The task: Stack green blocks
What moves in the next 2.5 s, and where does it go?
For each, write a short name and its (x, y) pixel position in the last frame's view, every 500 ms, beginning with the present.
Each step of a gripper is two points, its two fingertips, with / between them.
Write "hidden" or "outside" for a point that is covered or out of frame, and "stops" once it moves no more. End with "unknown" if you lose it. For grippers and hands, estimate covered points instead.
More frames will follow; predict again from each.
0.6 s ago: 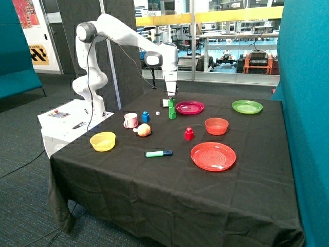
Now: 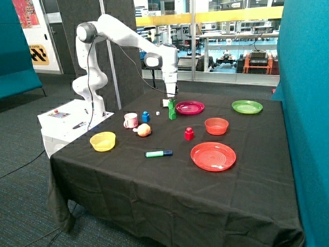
gripper: (171, 100)/(171, 99) (172, 101)/(171, 99) (172, 102)/(171, 98) (172, 98)/(171, 93) (167, 96)/(166, 92) (163, 97)/(163, 92)

